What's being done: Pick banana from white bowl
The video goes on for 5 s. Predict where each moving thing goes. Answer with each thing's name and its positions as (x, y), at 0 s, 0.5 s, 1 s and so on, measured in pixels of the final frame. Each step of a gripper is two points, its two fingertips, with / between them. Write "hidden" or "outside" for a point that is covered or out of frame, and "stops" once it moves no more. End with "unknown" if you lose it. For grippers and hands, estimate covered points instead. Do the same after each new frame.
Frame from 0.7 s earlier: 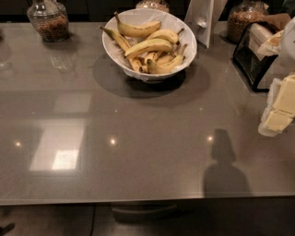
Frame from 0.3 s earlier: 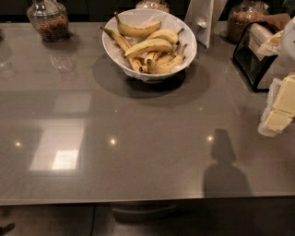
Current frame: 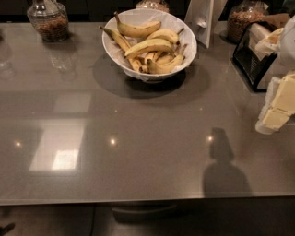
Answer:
robot gripper with cream fingers: (263, 130)/(257, 48) (246, 112)/(242, 32) (231, 97)/(229, 20) (217, 83)/(215, 10) (202, 70)/(202, 0) (191, 58)/(187, 0) (180, 49)/(173, 0) (172, 43)/(164, 4) (166, 42)/(158, 15) (161, 44)/(154, 24) (161, 49)/(152, 28)

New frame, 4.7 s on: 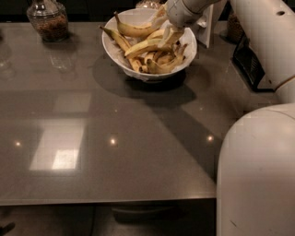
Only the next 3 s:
robot gripper with cream fingers: (160, 47)/(153, 25) (161, 49)/(152, 30) (162, 52)/(150, 34) (162, 54)/(149, 38) (156, 57)/(149, 39) (159, 52)/(153, 37) (164, 47)/(160, 31)

